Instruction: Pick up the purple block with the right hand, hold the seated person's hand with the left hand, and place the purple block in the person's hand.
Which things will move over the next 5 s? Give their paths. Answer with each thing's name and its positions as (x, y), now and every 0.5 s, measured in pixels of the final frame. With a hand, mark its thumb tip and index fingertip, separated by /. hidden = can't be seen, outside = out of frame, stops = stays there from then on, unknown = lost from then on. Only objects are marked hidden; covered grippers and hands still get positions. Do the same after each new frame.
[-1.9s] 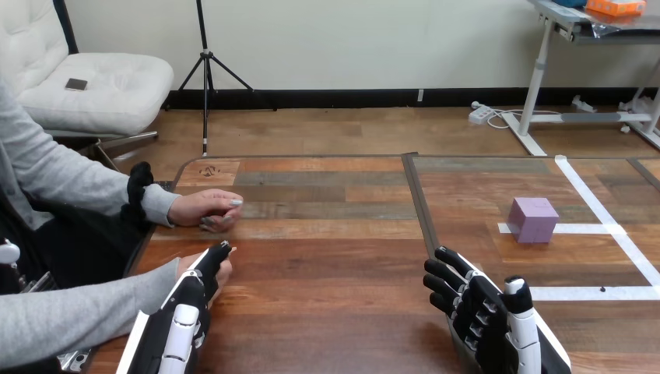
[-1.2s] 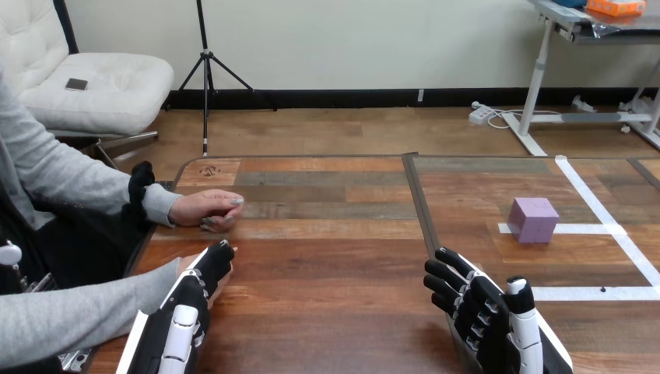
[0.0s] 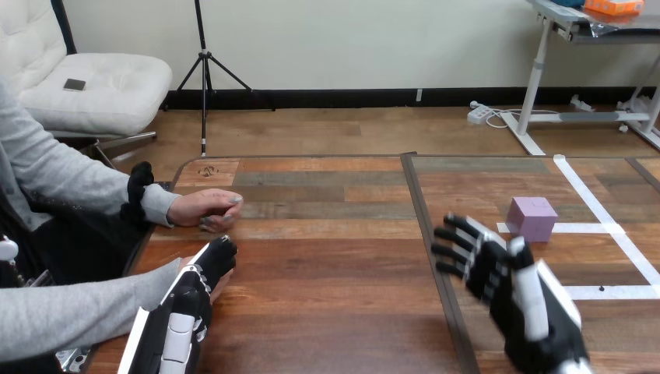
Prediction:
purple block: (533, 220) (533, 220) (533, 220) (533, 220) (533, 220) (533, 220) (533, 220) (533, 220) (528, 220) (523, 221) (517, 221)
left robot hand: (187, 286)/(227, 239) (187, 289)/(228, 240) (185, 290)/(216, 238) (185, 291)/(209, 238) (185, 291)/(207, 239) (185, 291)/(209, 239) (185, 291)/(216, 237) (184, 290)/(223, 236) (182, 291)/(229, 239) (181, 291)/(236, 241) (181, 291)/(242, 243)
right robot hand: (517, 241)/(447, 219) (509, 195)/(449, 183) (506, 151)/(461, 145) (495, 132)/(475, 125) (476, 151)/(491, 133) (468, 166)/(508, 142) (478, 172)/(525, 151) (486, 179)/(540, 161) (474, 189)/(524, 173) (462, 195)/(508, 179) (450, 200)/(492, 185)

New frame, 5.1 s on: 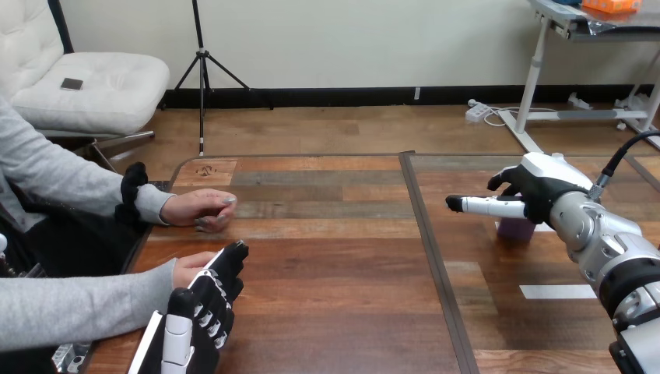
right robot hand: (448, 201)/(489, 186) (444, 214)/(483, 200) (441, 227)/(478, 214) (438, 238)/(472, 226) (436, 240)/(468, 230) (435, 248)/(467, 241) (443, 263)/(464, 283) (425, 220)/(431, 236) (431, 126)/(430, 130) (457, 99)/(468, 98) (463, 105)/(495, 93)

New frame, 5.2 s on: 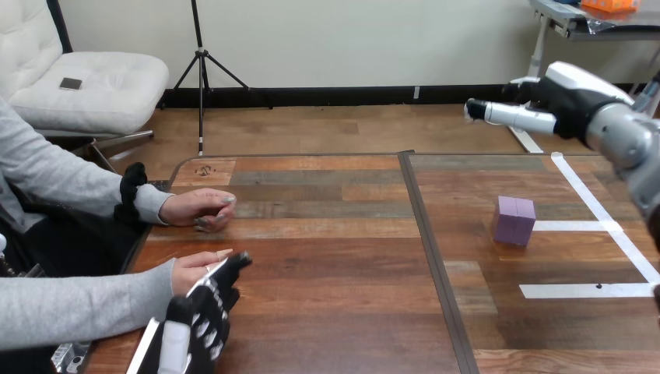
left robot hand: (178, 300)/(247, 257) (179, 316)/(246, 273) (178, 329)/(244, 284) (175, 334)/(243, 285) (173, 336)/(243, 282) (170, 338)/(242, 279) (167, 340)/(241, 276) (161, 330)/(234, 271) (151, 320)/(227, 271) (144, 303)/(227, 255) (139, 303)/(223, 256)
right robot hand: (466, 107)/(505, 91) (453, 125)/(496, 108) (438, 153)/(482, 138) (422, 196)/(460, 186) (424, 203)/(460, 195) (427, 209)/(459, 204) (429, 215)/(459, 213) (430, 217)/(450, 236) (421, 217)/(433, 255) (393, 189)/(400, 216) (408, 134)/(419, 152)

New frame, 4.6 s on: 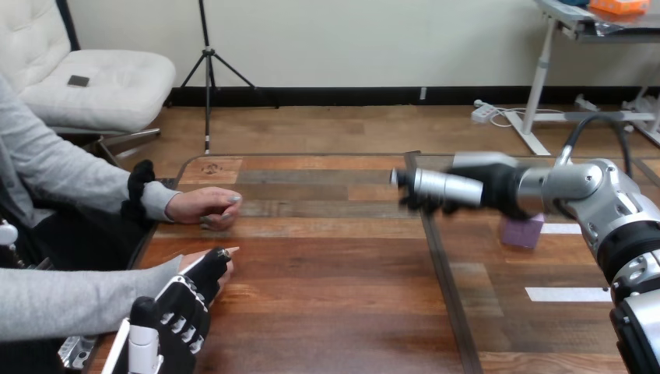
left robot hand: (143, 301)/(227, 253) (138, 304)/(222, 256) (136, 305)/(221, 256) (135, 306)/(220, 257) (134, 307)/(219, 257) (134, 308)/(219, 260) (134, 308)/(218, 262) (134, 308)/(218, 263) (136, 308)/(221, 264) stops
right robot hand: (392, 177)/(400, 204) (411, 123)/(424, 139) (440, 104)/(463, 105) (454, 107)/(486, 100) (467, 111)/(508, 95) (474, 129)/(520, 115) (478, 141)/(521, 132) (483, 162)/(524, 159) (484, 184)/(524, 186) (485, 189)/(524, 192) (481, 192)/(521, 194)

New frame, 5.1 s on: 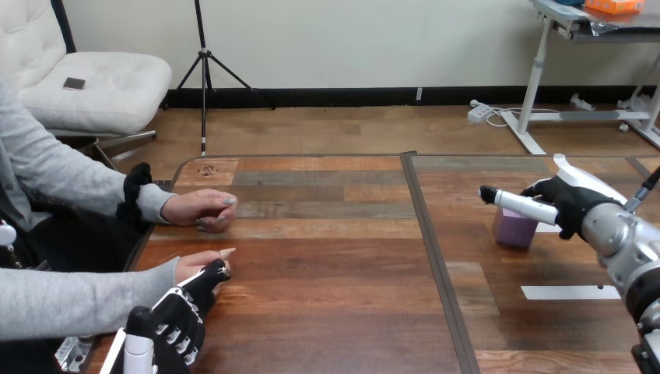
purple block: (515, 222) (508, 223) (497, 226) (487, 224) (482, 225) (481, 228) (477, 227) (475, 225) (473, 230) stops
right robot hand: (481, 192)/(520, 194) (473, 193)/(512, 193) (465, 193)/(502, 192) (456, 199)/(490, 193) (453, 200)/(486, 192) (452, 202)/(486, 189) (452, 217)/(485, 192) (455, 236)/(482, 198) (458, 241)/(477, 205) stops

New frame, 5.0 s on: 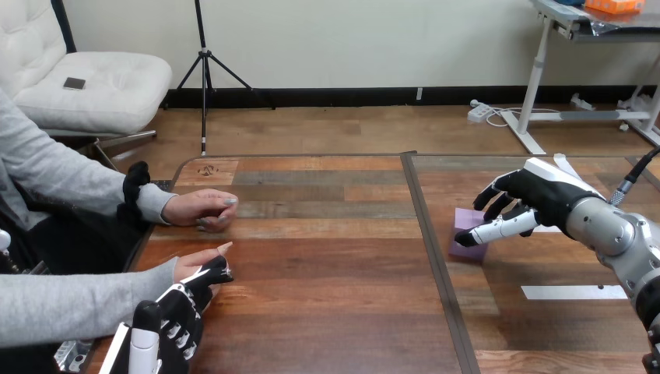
right robot hand: (456, 238)/(474, 208) (455, 237)/(475, 213) (454, 234)/(477, 215) (454, 227)/(480, 211) (452, 215)/(480, 201) (450, 190)/(480, 175) (450, 170)/(481, 155) (454, 180)/(476, 160) (462, 214)/(476, 180) (465, 238)/(483, 183) (454, 253)/(473, 180)

